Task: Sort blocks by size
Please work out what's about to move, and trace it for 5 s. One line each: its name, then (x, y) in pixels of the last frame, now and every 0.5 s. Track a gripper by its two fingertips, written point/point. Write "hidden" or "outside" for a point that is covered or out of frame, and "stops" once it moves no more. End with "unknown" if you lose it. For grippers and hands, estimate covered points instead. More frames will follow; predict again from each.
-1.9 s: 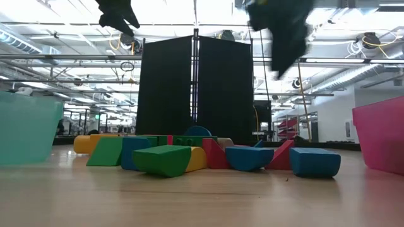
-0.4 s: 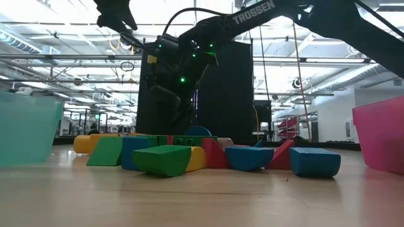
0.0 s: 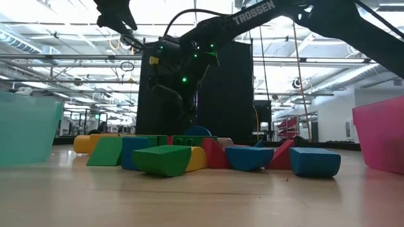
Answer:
red rectangular block: (170, 143) (170, 143) hidden (169, 117) hidden hidden hidden hidden hidden hidden hidden
robot's right gripper: (165, 142)/(165, 142) (165, 126)/(169, 127) (167, 150)/(175, 147) (171, 149)/(176, 147) (226, 58)/(228, 63) outside outside outside (307, 33)/(336, 52) (212, 88)/(229, 95) (200, 122)/(220, 122)

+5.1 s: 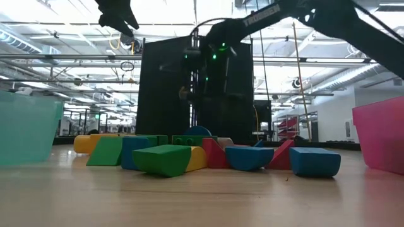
blue block: hidden hidden hidden hidden hidden (266, 69) (383, 31) hidden hidden hidden hidden
robot's right gripper: (201, 128)/(221, 128) (207, 134)/(227, 134) (205, 145)/(225, 146) (210, 146)/(217, 147) (216, 139)/(218, 139) (249, 59)/(251, 60) outside outside outside outside outside

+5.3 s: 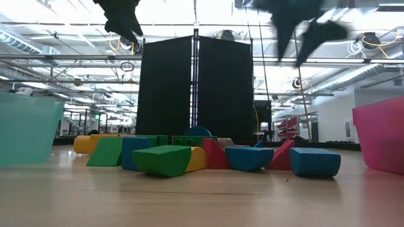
green rectangular block: hidden hidden hidden hidden hidden (232, 102) (355, 49) (369, 66) (384, 84) (383, 95) hidden
robot's right gripper: (279, 66)/(295, 70) (224, 122)/(235, 124) (216, 136)/(226, 137) (212, 149)/(222, 149) (219, 158)/(224, 158) (222, 105)/(227, 107) (343, 60)/(349, 63) (395, 90)/(399, 94) outside (387, 99)/(384, 108) (393, 92)/(388, 104)

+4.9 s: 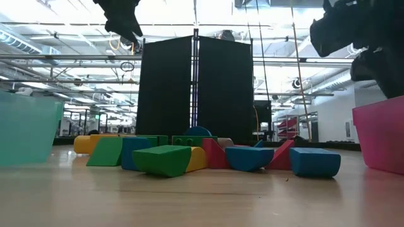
yellow cylinder block: hidden hidden hidden hidden hidden hidden (292, 79) hidden hidden (403, 93) (401, 85)
robot's right gripper: outside/(400, 107) (253, 78)/(261, 84) (218, 133)/(231, 137) (219, 146)/(233, 148) (218, 153)/(240, 156) (240, 161)/(247, 161) (279, 78)/(284, 80) outside outside outside outside

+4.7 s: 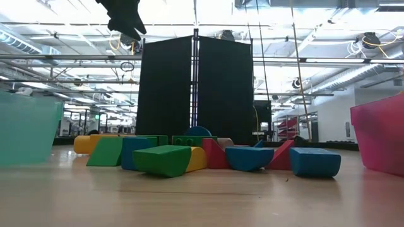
yellow cylinder block: (403, 93) (400, 80) stops
robot's right gripper: outside outside (322, 55)/(343, 62) (218, 82)/(224, 87) (191, 121)/(192, 124) (184, 142)/(182, 143) (198, 162)/(197, 160) (196, 107)/(196, 108) (296, 23)/(294, 29) outside outside

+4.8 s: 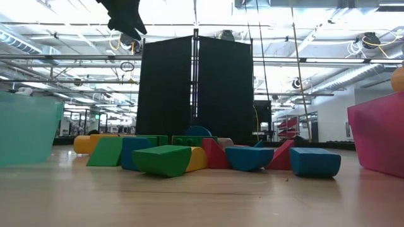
yellow cylinder block: (400, 80) (400, 80) (400, 80) (396, 80) (387, 81) stops
robot's right gripper: outside outside outside outside outside outside (330, 35)/(345, 42) (197, 91)/(211, 96) (180, 126)/(193, 128) (188, 126)/(207, 126) (186, 143)/(206, 143)

